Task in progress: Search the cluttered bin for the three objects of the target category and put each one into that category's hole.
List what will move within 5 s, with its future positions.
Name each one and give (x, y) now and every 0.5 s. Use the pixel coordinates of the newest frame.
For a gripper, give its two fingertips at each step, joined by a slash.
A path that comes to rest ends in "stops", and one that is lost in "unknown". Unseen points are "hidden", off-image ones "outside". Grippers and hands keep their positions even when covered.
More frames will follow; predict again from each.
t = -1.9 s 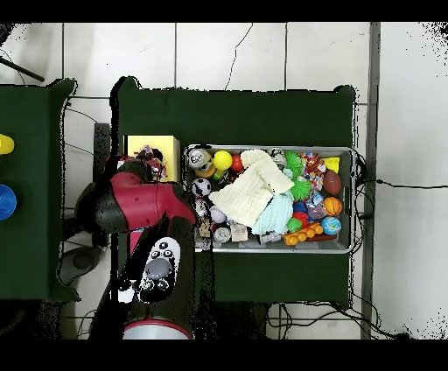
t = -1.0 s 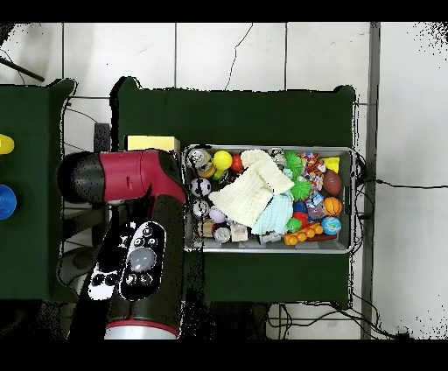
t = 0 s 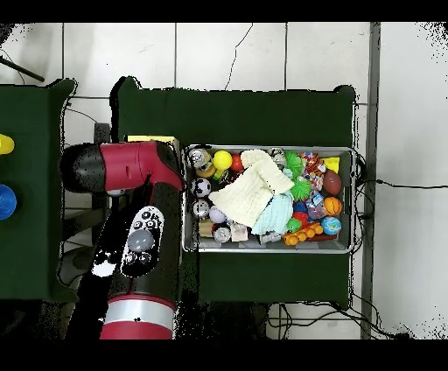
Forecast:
gripper: (145, 165)/(145, 165) (146, 162)/(146, 162) (146, 163)/(146, 163) (146, 163)/(146, 163) (148, 163)/(148, 163) (149, 161)/(149, 161) (150, 161)/(150, 161) (149, 161)/(149, 161) (149, 161)/(149, 161) (149, 161)/(149, 161) (147, 158)/(156, 160)

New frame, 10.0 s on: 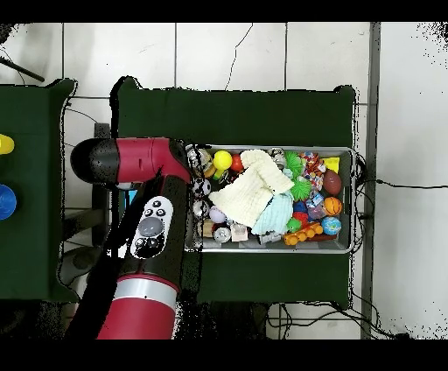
gripper: (150, 165)/(159, 168) (154, 167)/(154, 167) (154, 168)/(154, 168) (149, 168)/(149, 168) (141, 175)/(141, 175) (139, 171)/(139, 171) (141, 167)/(141, 167) (141, 165)/(141, 165) (141, 169)/(141, 169) (146, 178)/(146, 178) (178, 182)/(178, 182)

